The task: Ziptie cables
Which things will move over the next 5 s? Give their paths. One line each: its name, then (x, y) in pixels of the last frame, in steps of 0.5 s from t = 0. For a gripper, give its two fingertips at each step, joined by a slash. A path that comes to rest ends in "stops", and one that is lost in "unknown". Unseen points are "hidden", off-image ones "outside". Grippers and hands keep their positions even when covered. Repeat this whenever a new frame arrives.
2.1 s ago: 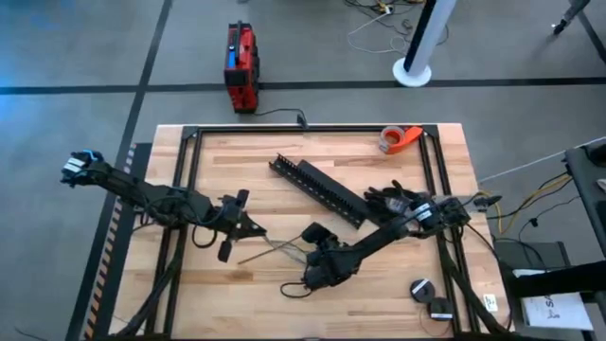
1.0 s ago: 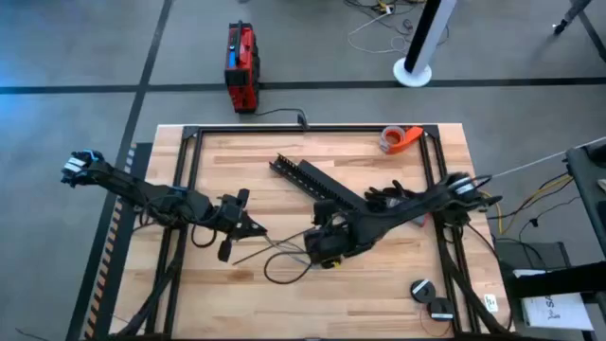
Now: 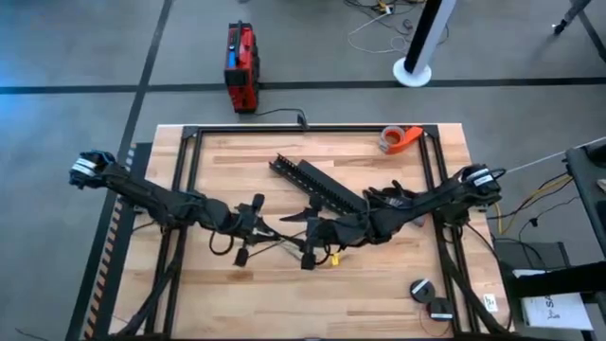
multicolored wire bundle: (294, 252) (294, 253) (294, 252) (302, 245) (283, 206) (258, 187) (259, 201) (271, 218) (280, 235) (281, 257) (290, 265)
left gripper: (283, 236)/(282, 239) (290, 238)/(289, 241) (289, 238)/(288, 241) (283, 234)/(281, 243) (269, 228)/(267, 238) (257, 222)/(255, 230) (259, 225)/(258, 232) (268, 231)/(267, 239) (273, 238)/(271, 246) (261, 248)/(260, 254) (252, 254)/(250, 262)
right gripper: (280, 236)/(279, 220) (276, 243)/(277, 230) (279, 238)/(279, 233) (287, 223)/(287, 219) (269, 179)/(269, 176) (255, 177)/(255, 174) (260, 208)/(260, 205) (268, 234)/(268, 231) (271, 257)/(271, 254) (267, 268)/(267, 265) (286, 280)/(286, 274)

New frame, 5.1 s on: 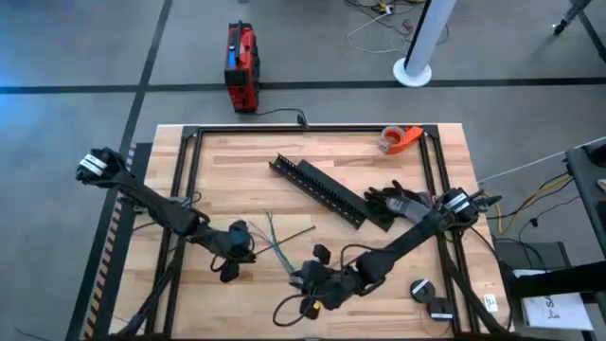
left gripper: (250, 255)/(248, 262) (240, 259)/(239, 264) (238, 261)/(237, 264) (242, 265)/(241, 268) (243, 271)/(241, 277) (244, 262)/(242, 269) (244, 248)/(244, 255) (243, 250)/(243, 256) (245, 253)/(244, 259) (248, 253)/(247, 259) (241, 249)/(240, 255)
right gripper: (289, 282)/(290, 275) (284, 283)/(288, 268) (271, 284)/(275, 267) (260, 282)/(264, 266) (258, 267)/(262, 257) (256, 253)/(257, 249) (254, 247)/(254, 245) (251, 251)/(251, 249) (255, 254)/(255, 251) stops

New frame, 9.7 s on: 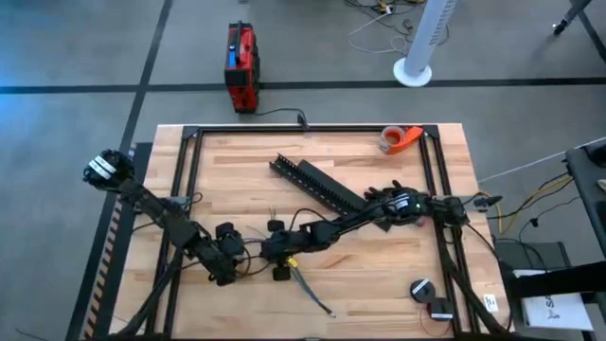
black zip tie: (281, 240) (281, 240) (279, 238) (279, 239) (279, 240) (281, 246) (284, 252) (289, 252) (291, 253) (293, 256) (294, 258)
left gripper: (246, 250)/(245, 257) (244, 250)/(243, 258) (246, 250)/(245, 258) (246, 250)/(245, 258) (246, 252)/(245, 260) (247, 256)/(244, 264) (249, 261)/(245, 269) (259, 268)/(255, 275) (261, 274)/(259, 279) stops
right gripper: (260, 243)/(260, 241) (260, 243)/(260, 241) (259, 242)/(259, 239) (259, 242)/(259, 240) (259, 243)/(259, 241) (259, 256)/(257, 254) (259, 268)/(257, 266) (260, 273)/(258, 271) stops

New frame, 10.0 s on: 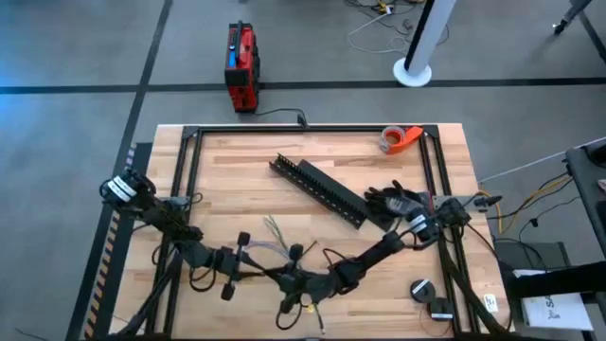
left gripper: (267, 271)/(266, 274) (267, 273)/(266, 276) (267, 273)/(266, 275) (267, 273)/(266, 275) (269, 283)/(268, 285) (272, 286)/(271, 288) stops
right gripper: (264, 273)/(265, 270) (264, 275)/(265, 272) (266, 277)/(267, 271) (268, 279)/(270, 270) (295, 263)/(294, 252) (294, 265)/(288, 251) (293, 263)/(287, 249) (298, 264)/(294, 251) (296, 258)/(293, 250) (294, 253)/(291, 250) (290, 252)/(288, 249)

